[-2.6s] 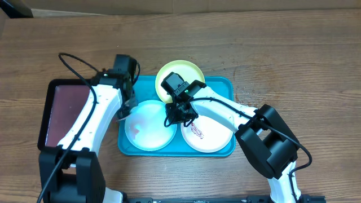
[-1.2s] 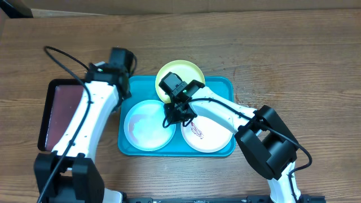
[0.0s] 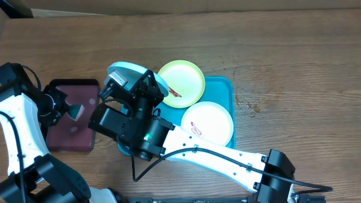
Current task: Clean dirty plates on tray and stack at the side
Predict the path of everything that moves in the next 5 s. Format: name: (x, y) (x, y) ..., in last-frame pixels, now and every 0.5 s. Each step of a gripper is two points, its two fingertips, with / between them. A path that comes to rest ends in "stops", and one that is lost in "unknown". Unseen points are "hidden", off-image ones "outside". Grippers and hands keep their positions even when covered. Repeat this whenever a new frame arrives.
light blue plate: (138, 81) (140, 85) (173, 72) (220, 53) (243, 65) (261, 75) stops
yellow plate: (180, 83) (180, 83) (180, 83) (180, 83) (180, 83) (180, 83) (180, 83) (180, 83) (180, 83) (175, 83) (155, 105)
green and pink sponge: (76, 112) (76, 112) (76, 113) (76, 113) (77, 113) (77, 112) (77, 112) (77, 112) (77, 112) (77, 112) (103, 94)
robot's left gripper: (67, 109)/(67, 109) (67, 109)/(67, 109) (67, 109)/(67, 109) (67, 110)/(67, 109) (68, 109)/(68, 108) (68, 109)/(68, 108) (68, 109)/(68, 108) (69, 108)/(69, 108) (69, 108)/(69, 108) (69, 107)/(69, 107) (100, 90)/(100, 90)
robot's right gripper: (153, 74)/(153, 74) (154, 75)/(154, 75) (184, 69)/(184, 69) (275, 62)/(276, 62) (287, 83)/(287, 83) (265, 76)/(276, 82) (203, 68)/(219, 67) (194, 68)/(207, 65) (199, 72)/(203, 71) (198, 77)/(198, 77) (180, 100)/(180, 100)

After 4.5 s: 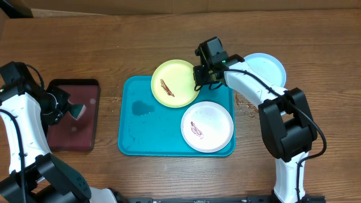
yellow plate: (175, 83) (155, 105) (155, 103) (154, 102) (153, 102) (152, 102) (151, 103) (151, 104) (152, 103) (151, 81) (145, 66)
green and pink sponge: (77, 112) (103, 94) (131, 95) (155, 97) (155, 95) (155, 93) (154, 100) (143, 110) (106, 99) (64, 97) (61, 101)
robot's left gripper: (69, 107)/(69, 107) (100, 90)/(100, 90) (133, 89)/(133, 89) (154, 93)/(154, 93) (143, 100)/(143, 100) (129, 87)/(130, 87) (159, 100)/(159, 100) (130, 109)/(130, 109) (98, 88)/(98, 88) (50, 98)/(51, 98) (53, 100)/(53, 100)
robot's right gripper: (198, 77)/(198, 77) (180, 100)/(180, 100) (180, 104)/(180, 104) (179, 104)/(179, 104) (177, 104)/(177, 104) (177, 104)/(177, 104) (177, 104)/(177, 104) (177, 104)/(177, 104) (177, 104)/(177, 104) (180, 70)/(180, 70) (162, 61)/(162, 61)

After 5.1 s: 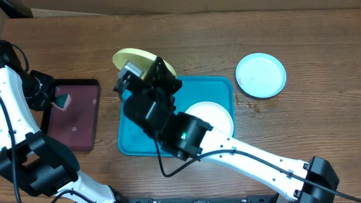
yellow plate: (144, 65) (155, 56) (242, 48) (270, 63) (261, 75) stops
white plate: (207, 127) (207, 127) (207, 127) (207, 127) (207, 127) (207, 127) (207, 127) (207, 127) (206, 128) (203, 129) (200, 129)
green and pink sponge: (62, 101) (63, 102) (64, 102) (64, 102) (68, 99) (70, 98) stops
robot's left gripper: (54, 100)/(54, 100) (54, 100)/(54, 100) (55, 100)/(55, 100) (55, 99)/(55, 99) (59, 97)/(59, 96) (61, 95)/(61, 95) stops
robot's right gripper: (162, 62)/(162, 62) (182, 52)/(182, 52) (271, 56)/(271, 56) (290, 78)/(291, 78) (259, 73)/(271, 80) (215, 99)/(228, 98) (219, 106)/(230, 102) (219, 111)/(230, 107) (219, 117)/(228, 113) (221, 124)/(228, 122) (218, 122)/(224, 120)

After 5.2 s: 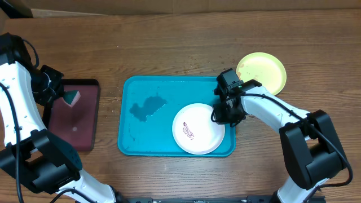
white plate: (199, 129) (181, 109) (176, 111) (175, 114) (172, 111) (173, 109) (171, 109) (170, 108) (172, 107) stops
green and pink sponge: (71, 98) (107, 86) (160, 86) (176, 99) (179, 105) (176, 110) (173, 110) hidden (179, 109) (167, 116) (158, 102)
robot's left gripper: (63, 95)/(63, 94) (102, 77)/(102, 77) (163, 79)/(163, 79) (176, 94)/(176, 94) (177, 99)/(178, 99) (175, 103)/(175, 103) (162, 105)/(162, 105) (144, 103)/(144, 103) (177, 103)/(177, 103) (171, 111)/(171, 111) (138, 95)/(139, 95)
robot's right gripper: (218, 120)/(220, 120) (203, 107)/(203, 107) (201, 111)/(201, 111) (200, 111)/(200, 111) (198, 108)/(198, 108) stops

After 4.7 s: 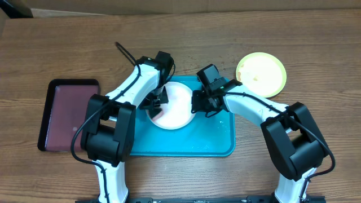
white plate: (170, 105) (172, 105) (172, 105) (169, 105) (160, 91) (152, 77) (146, 71) (159, 76) (199, 61) (244, 54) (275, 61)
green and pink sponge: (156, 113) (160, 93) (178, 101) (153, 108) (120, 108) (86, 109) (67, 110) stops
robot's left gripper: (147, 107)/(147, 107) (150, 80)/(150, 80) (175, 95)/(175, 95) (145, 104)/(145, 103) (110, 84)/(111, 84) (61, 99)/(61, 99) (57, 109)/(57, 108) stops
robot's right gripper: (196, 105)/(196, 105) (197, 105)/(197, 105) (197, 105)/(197, 105) (195, 105)/(195, 105) (200, 104)/(200, 104) (188, 75)/(188, 75) (158, 72)/(158, 72) (170, 76)/(170, 76) (211, 71)/(211, 71) (296, 68)/(296, 68) (296, 76)/(296, 76)

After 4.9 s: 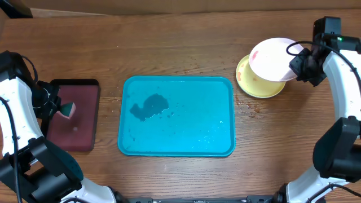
white plate: (277, 59) (266, 70) (262, 75) stops
green and pink sponge: (67, 110) (69, 108) (73, 110) (75, 119) hidden hidden (75, 121) stops
robot's left gripper: (58, 109)/(59, 109) (59, 109)/(59, 108) (67, 106)/(68, 105) (62, 121)/(74, 97) (58, 100)/(75, 75) (83, 111)/(109, 94) (75, 137)/(98, 114) stops
robot's right gripper: (299, 75)/(299, 75) (276, 74)/(292, 86) (235, 78)/(256, 89) (211, 79)/(236, 85) (232, 96)/(262, 99) (252, 121)/(285, 127) (245, 111)/(278, 118) (239, 115)/(271, 120) (235, 107)/(267, 113) (257, 102)/(283, 106) (263, 114)/(287, 115)

